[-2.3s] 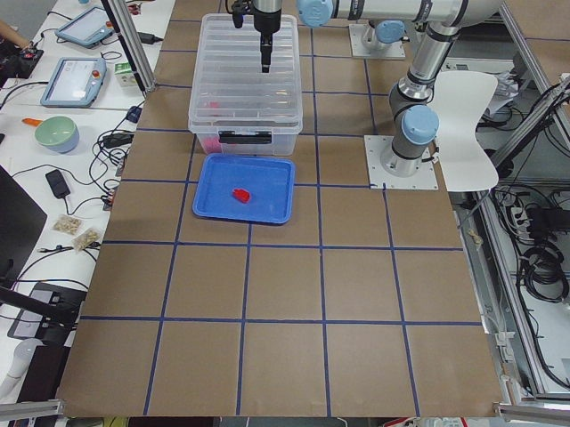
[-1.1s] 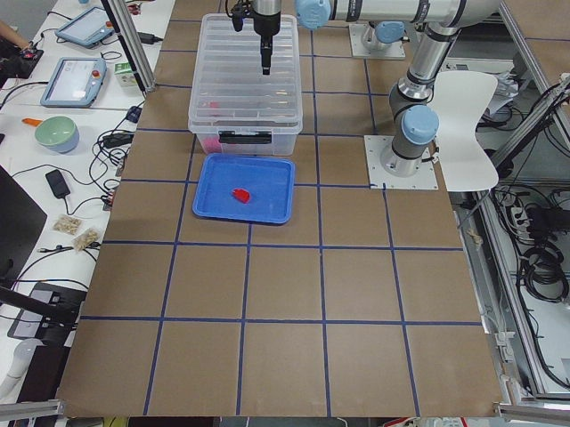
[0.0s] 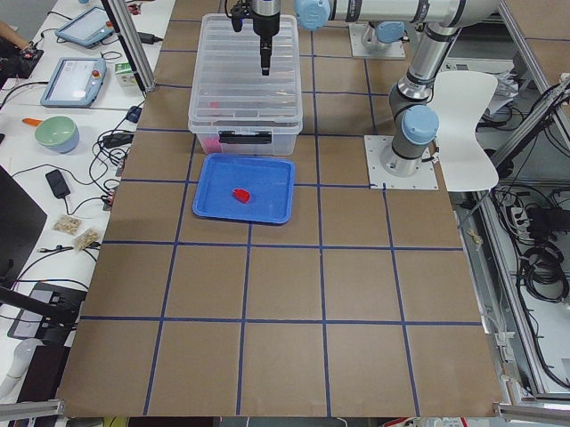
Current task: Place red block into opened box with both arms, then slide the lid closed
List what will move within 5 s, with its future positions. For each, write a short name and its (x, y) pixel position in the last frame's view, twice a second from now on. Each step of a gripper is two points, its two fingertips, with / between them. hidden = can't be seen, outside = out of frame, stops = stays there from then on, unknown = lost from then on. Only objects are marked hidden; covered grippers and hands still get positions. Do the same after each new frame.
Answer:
red block: (241, 195) (241, 195) (241, 195) (241, 195) (241, 195) (241, 195) (241, 194) (241, 193) (241, 192) (243, 169) (246, 147)
clear ribbed plastic lid: (248, 68) (248, 68) (248, 67) (248, 66) (248, 60) (248, 53) (248, 47) (248, 40) (248, 34) stops
robot's left gripper: (265, 79)/(266, 61) (259, 110)/(263, 91) (249, 150)/(259, 129) (244, 178)/(254, 157) (244, 188)/(254, 167) (242, 196)/(251, 176) (239, 204)/(248, 185) (241, 202)/(246, 190) (240, 198)/(244, 191) (242, 181)/(246, 173) (241, 143)/(245, 136)
robot's right gripper: (256, 15)/(259, 3) (256, 18)/(259, 6) (255, 20)/(258, 8) (254, 18)/(256, 6) (254, 14)/(256, 2) (254, 9)/outside (255, 2)/outside outside outside outside outside

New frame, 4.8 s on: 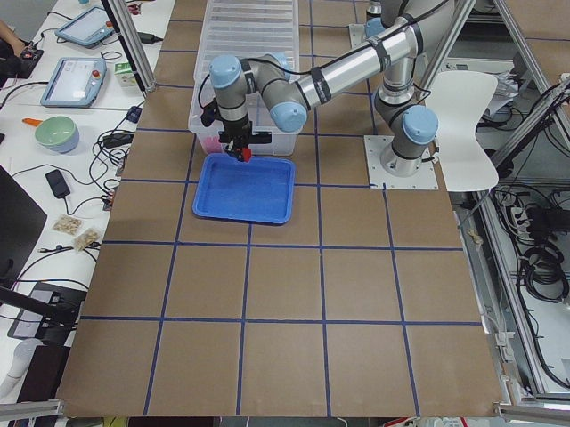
red block: (244, 154) (248, 134) (253, 114) (257, 109) (262, 119) (265, 125) (265, 127) hidden hidden hidden hidden
robot's left gripper: (242, 160)/(246, 153) (244, 118)/(248, 111) (251, 110)/(254, 104) (259, 121)/(261, 115) (262, 129)/(264, 122) (266, 134)/(267, 127) (268, 138)/(269, 131) (268, 140)/(269, 128) (265, 134)/(267, 117) (265, 110)/(268, 93) (268, 88)/(270, 70)

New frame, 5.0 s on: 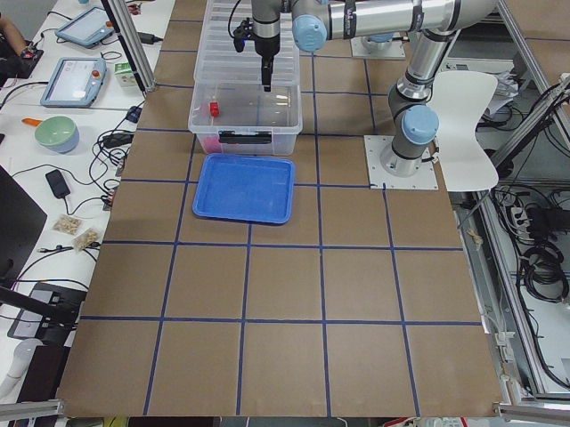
clear ribbed plastic lid: (248, 34) (248, 34) (248, 34) (248, 34) (248, 34) (248, 37) (248, 42) (248, 48) (248, 54) (248, 60) (248, 66)
robot's left gripper: (268, 89)/(270, 71) (266, 79)/(269, 62) stops
robot's right gripper: outside outside outside outside outside outside outside (256, 4)/outside (255, 8)/outside (255, 13)/(259, 0) (255, 15)/(259, 3)

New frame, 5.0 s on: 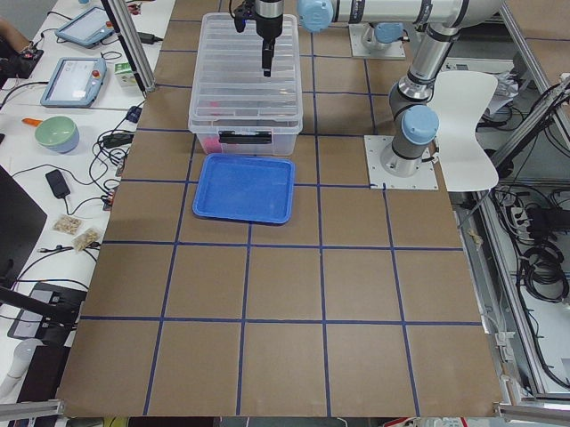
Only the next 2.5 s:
robot's right gripper: (255, 15)/(259, 3) (256, 16)/(259, 4) (255, 7)/outside outside outside outside

